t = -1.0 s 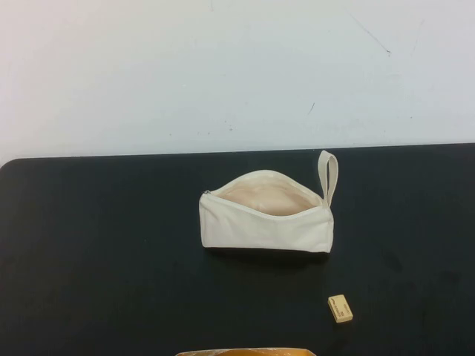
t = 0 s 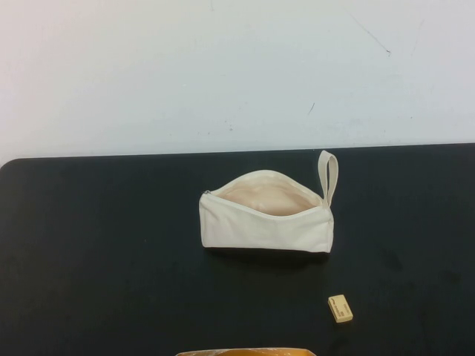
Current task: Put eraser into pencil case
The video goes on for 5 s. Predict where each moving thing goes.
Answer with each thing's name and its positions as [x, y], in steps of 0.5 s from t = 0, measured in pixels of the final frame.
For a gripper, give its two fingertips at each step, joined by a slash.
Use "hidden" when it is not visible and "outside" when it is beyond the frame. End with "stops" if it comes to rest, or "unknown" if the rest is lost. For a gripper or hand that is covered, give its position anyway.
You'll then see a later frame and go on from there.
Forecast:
robot's right gripper: outside outside outside outside [455, 272]/[455, 272] [362, 311]/[378, 300] [318, 313]/[345, 300] [335, 310]/[347, 303] [292, 173]/[304, 165] [253, 191]/[275, 177] [309, 108]/[309, 108]

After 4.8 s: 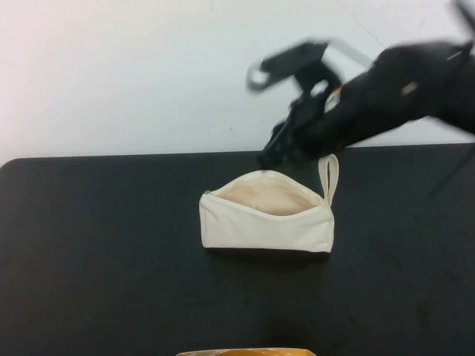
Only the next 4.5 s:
robot's right gripper: [271, 152]/[278, 148] [393, 152]/[393, 152] outside outside outside outside stops

